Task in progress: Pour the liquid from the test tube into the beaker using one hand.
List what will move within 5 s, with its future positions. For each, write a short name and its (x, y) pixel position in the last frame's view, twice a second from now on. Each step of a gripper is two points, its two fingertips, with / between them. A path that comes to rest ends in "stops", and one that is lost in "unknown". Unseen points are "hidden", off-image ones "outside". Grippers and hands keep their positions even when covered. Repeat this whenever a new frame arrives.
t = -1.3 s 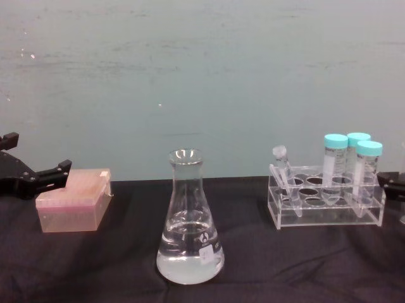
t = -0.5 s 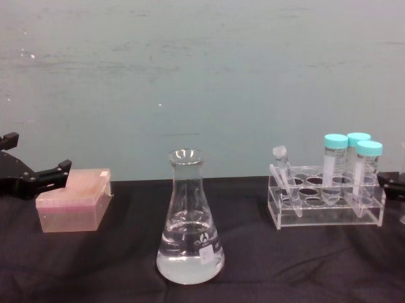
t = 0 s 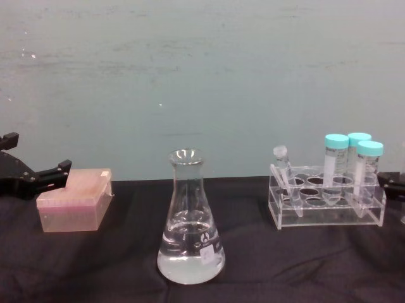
right gripper: (382, 179)/(404, 149) (355, 173)/(384, 143) (329, 167)/(363, 136) (304, 163)/(342, 132) (287, 165)/(324, 136) (270, 167)/(306, 140) (260, 170)/(295, 144) (260, 172)/(294, 147) (262, 170)/(291, 149) (268, 166)/(287, 153) (272, 163)/(286, 155)

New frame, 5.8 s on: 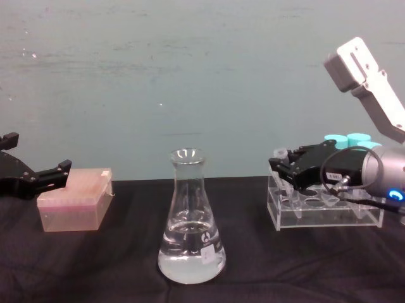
small clear test tube: (289, 182) (291, 180) (292, 176) (290, 160) (287, 128) (251, 111) (242, 113) (232, 115) (226, 118) (222, 120) (216, 120)
right gripper: (273, 163)/(287, 155) (275, 162)/(289, 153) (277, 157)/(290, 150) (275, 141)/(289, 133) (274, 108)/(289, 100) (234, 95)/(251, 85) (226, 106)/(237, 92) (217, 117)/(224, 100) (211, 124)/(215, 105) (205, 127)/(208, 109) (198, 128)/(201, 109)

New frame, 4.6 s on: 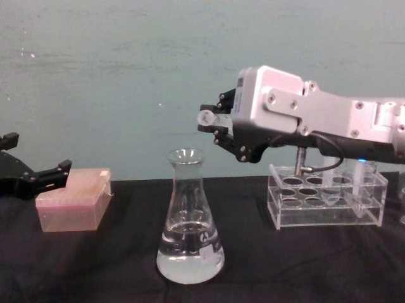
small clear test tube: (221, 121) (215, 120) (211, 119) (211, 118) (212, 118) (212, 119) (211, 119) (210, 120) (210, 120) (210, 119) (232, 106)
right gripper: (204, 128)/(207, 109) (197, 128)/(199, 109) (194, 128)/(195, 109) (195, 129)/(195, 110) (196, 130)/(195, 112) (197, 132)/(195, 113) (196, 134)/(194, 115) (195, 135)/(193, 116) (195, 135)/(192, 117) (196, 134)/(192, 116) (217, 108)/(222, 93)

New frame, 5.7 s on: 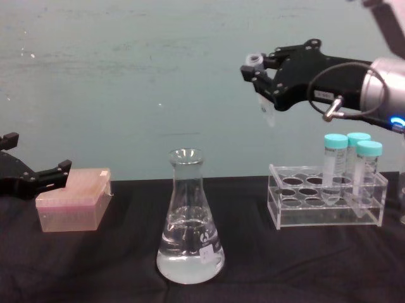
small clear test tube: (263, 88) (288, 98) (305, 110) (307, 108) (311, 113) (314, 123) (309, 133) (304, 140) (302, 146) (299, 150) (302, 153)
right gripper: (246, 72)/(263, 61) (279, 75)/(295, 68) (300, 84)/(315, 81) (305, 80)/(320, 79) (309, 85)/(324, 85) (310, 94)/(326, 94) (306, 105)/(320, 105) (300, 113)/(315, 112) (297, 120)/(311, 119) (294, 123)/(308, 122) (297, 128)/(311, 126)

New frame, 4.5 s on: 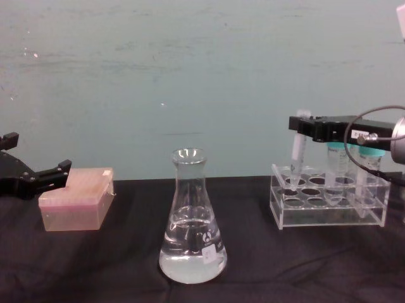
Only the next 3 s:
small clear test tube: (299, 150) (302, 153) (296, 170) (295, 179) (289, 180) stops
right gripper: (294, 123)/(308, 122) (297, 128)/(311, 126) (294, 129)/(310, 126) (288, 130)/(314, 125) (283, 130)/(319, 124) stops

